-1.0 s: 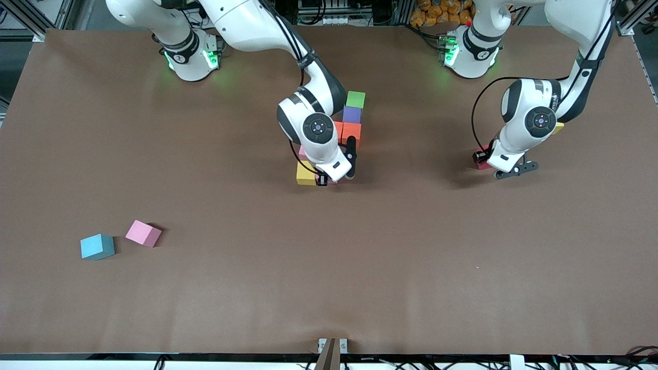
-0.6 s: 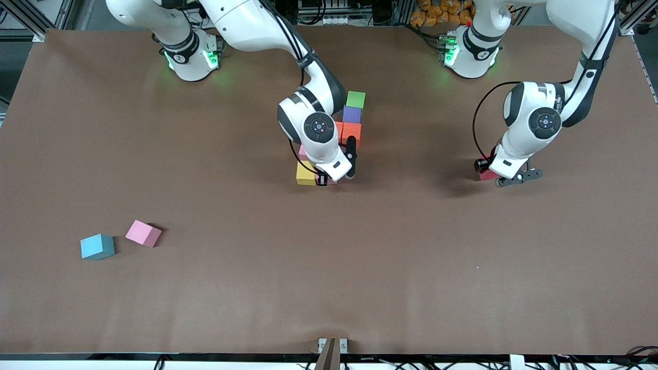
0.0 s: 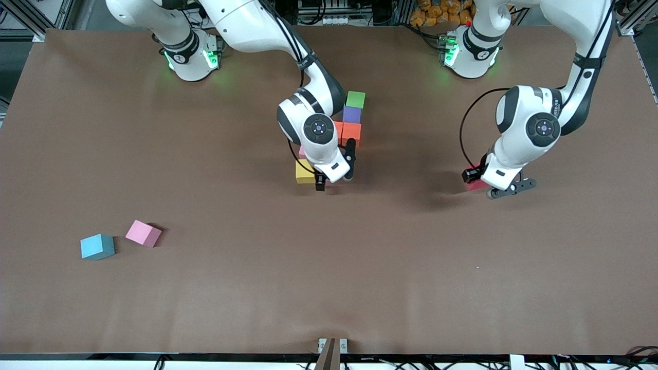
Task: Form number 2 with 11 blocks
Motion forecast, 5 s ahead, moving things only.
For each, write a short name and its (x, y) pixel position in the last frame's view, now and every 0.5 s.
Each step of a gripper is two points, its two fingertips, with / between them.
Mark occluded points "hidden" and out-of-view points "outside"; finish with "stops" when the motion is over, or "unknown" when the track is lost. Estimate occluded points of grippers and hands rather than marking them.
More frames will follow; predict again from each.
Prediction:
red block: (476, 179) (444, 177) (412, 174) (378, 172) (360, 173) (350, 173) stops
robot's left gripper: (468, 181)/(485, 176) (437, 186)/(451, 179) (406, 180)/(417, 169) (375, 177)/(383, 164) (362, 185)/(366, 170) (353, 183)/(355, 168) (347, 185)/(349, 170) (347, 187)/(348, 171) (344, 186)/(344, 170) stops
robot's right gripper: (322, 184)/(324, 159) (321, 183)/(323, 158) (315, 180)/(320, 153) (266, 199)/(277, 171) (175, 226)/(198, 201) (116, 226)/(145, 210) (70, 212)/(102, 200) (64, 184)/(97, 183) (63, 174)/(97, 174) (75, 164)/(109, 165) (84, 151)/(120, 151)

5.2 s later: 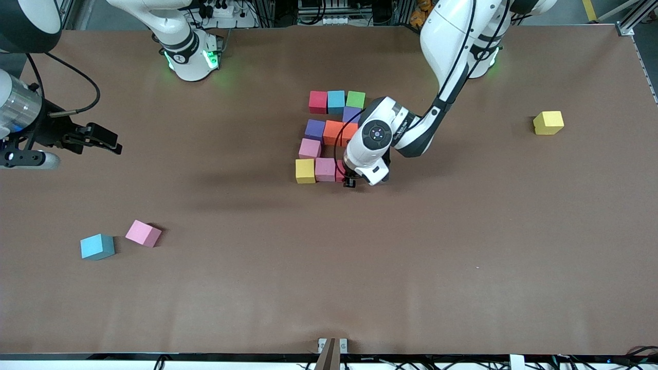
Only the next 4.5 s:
robot's left gripper: (345, 181)/(345, 165) (345, 184)/(347, 161) (343, 183)/(347, 158) (350, 181)/(362, 157) (365, 187)/(390, 172) (422, 183)/(455, 174) (472, 162)/(511, 156) (520, 139)/(563, 140) (546, 132)/(590, 134) (549, 129)/(594, 130)
robot's right gripper: (84, 151)/(120, 151) (81, 151)/(117, 152) (81, 151)/(117, 152) (81, 151)/(117, 152) (81, 151)/(117, 151) (81, 150)/(117, 151) (81, 150)/(117, 151) (83, 147)/(118, 148) (72, 122)/(109, 123) (69, 117)/(107, 118)

